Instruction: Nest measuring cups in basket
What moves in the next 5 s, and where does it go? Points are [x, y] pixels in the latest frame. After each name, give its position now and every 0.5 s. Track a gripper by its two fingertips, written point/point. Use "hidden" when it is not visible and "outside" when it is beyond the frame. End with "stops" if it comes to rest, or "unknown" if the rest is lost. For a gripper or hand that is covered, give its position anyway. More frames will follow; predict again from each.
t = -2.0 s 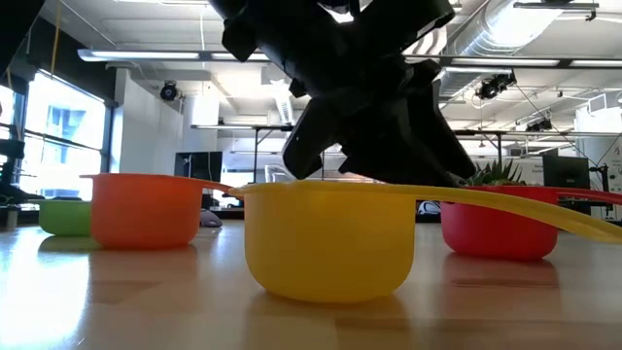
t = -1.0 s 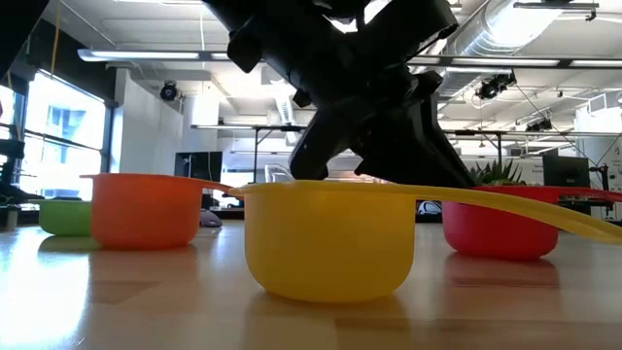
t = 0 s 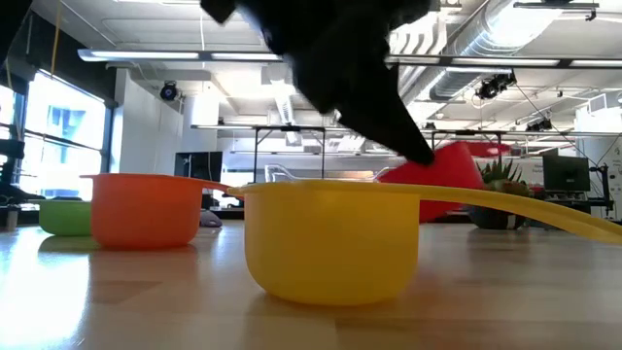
red measuring cup: [439, 180] [324, 126] [192, 124] [174, 133] [160, 138] [157, 149] [156, 177] [152, 195] [151, 202] stops
robot's left gripper: [431, 163]/[431, 163] [321, 103]/[321, 103] [193, 98]/[193, 98] [164, 101]/[164, 101] [162, 114]/[162, 114] [163, 120]/[163, 120] [155, 121]/[151, 120] [155, 121]/[152, 120] [185, 127]/[184, 127] [160, 136]/[157, 136] [166, 141]/[165, 139]
robot's right gripper: outside outside outside outside outside outside outside outside outside outside [342, 22]/[349, 32]

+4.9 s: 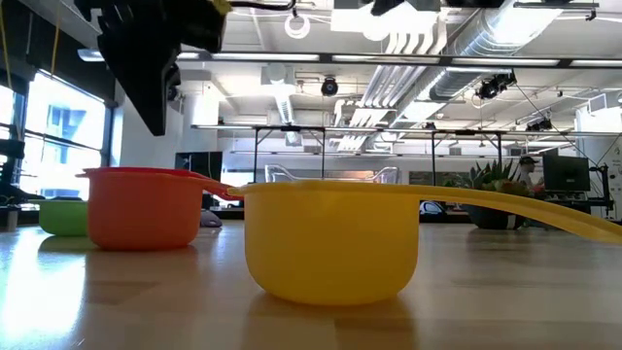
robot's left gripper: [162, 136]/[161, 134] [180, 155]/[180, 154] [192, 159]/[193, 158] [184, 167]/[185, 166] [181, 189]/[181, 189] [192, 200]/[192, 200] [204, 203]/[204, 203] [200, 202]/[200, 202] [202, 165]/[202, 165] [202, 93]/[202, 93] [186, 76]/[186, 76]
robot's right gripper: [362, 8]/[369, 18] [299, 86]/[306, 96] [274, 132]/[281, 140] [260, 174]/[267, 183] [250, 202]/[257, 211] [250, 199]/[257, 207] [221, 200]/[228, 207] [223, 200]/[230, 207] [226, 187]/[235, 196] [316, 148]/[325, 155] [448, 129]/[458, 134]

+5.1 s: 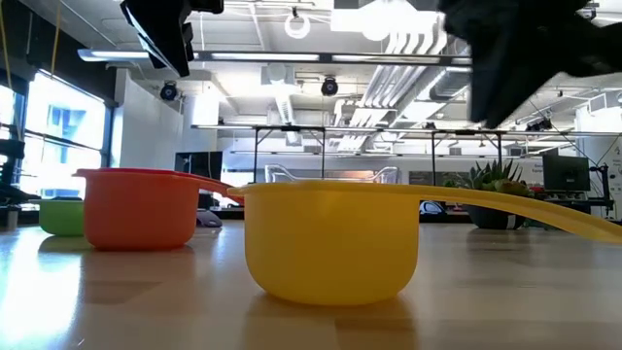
blue measuring cup: hidden hidden hidden hidden hidden hidden [539, 163] [408, 100] [418, 99] [461, 166] [473, 196]
robot's left gripper: [186, 76]/[186, 76] [186, 76]/[186, 76] [186, 76]/[186, 76] [190, 82]/[191, 77] [190, 84]/[192, 76] [190, 84]/[191, 76] [193, 83]/[195, 75] [193, 87]/[198, 75] [180, 80]/[185, 64] stops
robot's right gripper: [482, 125]/[492, 130] outside outside outside outside outside [505, 154]/[505, 154] [383, 79]/[383, 79] [407, 90]/[407, 90] [461, 163]/[461, 163] [482, 197]/[482, 197]

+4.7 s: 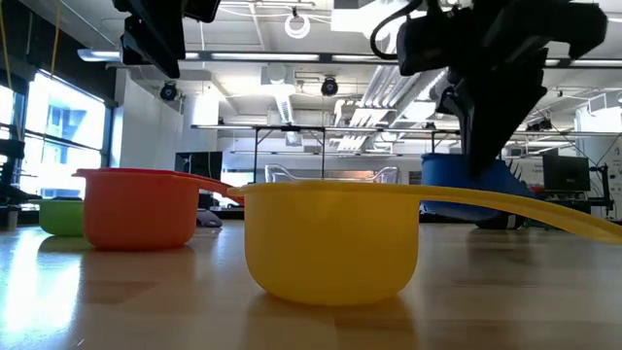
blue measuring cup: [469, 187] [475, 202] [475, 210] [470, 216] stops
robot's left gripper: [177, 77]/[181, 61] [177, 77]/[181, 61] [177, 77]/[181, 61] [177, 77]/[181, 61] [177, 79]/[181, 63] [234, 64]/[241, 42] [300, 47]/[308, 23] [344, 66]/[354, 41] [371, 111]/[385, 91] [399, 152]/[416, 135] [405, 183]/[425, 170]
robot's right gripper: [470, 180]/[470, 180] [490, 202]/[490, 202] [484, 197]/[480, 198] [465, 175]/[457, 181] [393, 84]/[391, 93] [381, 27]/[382, 35] outside outside stops

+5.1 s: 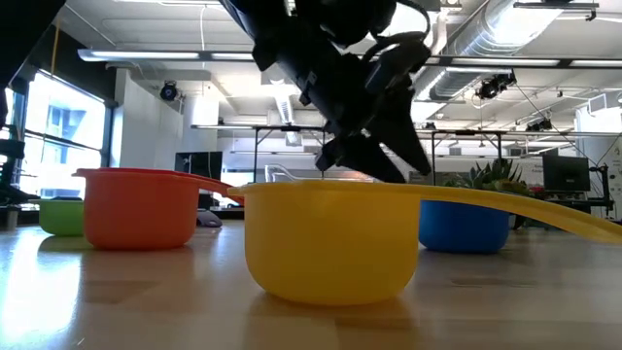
red measuring cup: [146, 203] [146, 203] [146, 203] [146, 203] [146, 203] [146, 203] [146, 203] [146, 203] [146, 203] [142, 198] [138, 192]
orange measuring cup: [144, 209] [144, 209] [144, 209] [144, 209] [144, 209] [144, 209] [144, 209] [144, 209] [144, 209] [141, 204] [137, 199]
blue measuring cup: [467, 220] [464, 219] [460, 219] [435, 217] [414, 198] [371, 141] [251, 107] [165, 129] [151, 140] [149, 149] [146, 158]
robot's left gripper: [408, 186]/[428, 173] [408, 207]/[428, 196] [408, 211]/[428, 200] [401, 229]/[418, 222] [413, 226]/[415, 225] [365, 170]/[366, 170] [248, 123]/[249, 123] [158, 146]/[159, 146] [157, 162]/[157, 162] [154, 168]/[154, 168] [151, 182]/[151, 183]

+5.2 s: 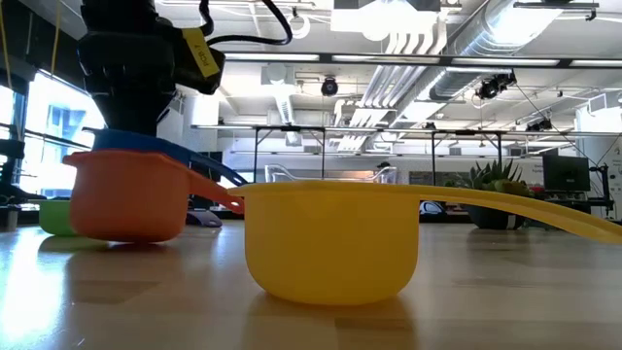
red measuring cup: [136, 190] [135, 189] [136, 193] [139, 199] stops
orange measuring cup: [135, 196] [134, 195] [135, 198] [137, 205] stops
blue measuring cup: [145, 162] [140, 162] [138, 170] [139, 185] [139, 193] stops
yellow measuring cup: [350, 237] [350, 237] [350, 237] [350, 237] [350, 237] [350, 237] [350, 237] [350, 237] [349, 237] [341, 236] [325, 235]
robot's left gripper: [150, 183]/[150, 183] [145, 183]/[145, 183] [143, 183]/[142, 181] [139, 166]/[139, 163] [144, 97]/[145, 82] [147, 47]/[147, 26] stops
robot's right gripper: outside outside outside outside outside outside [301, 33]/[315, 54] [307, 146]/[318, 154] [320, 212]/[329, 208] [325, 218]/[326, 218] [321, 216]/[321, 216]

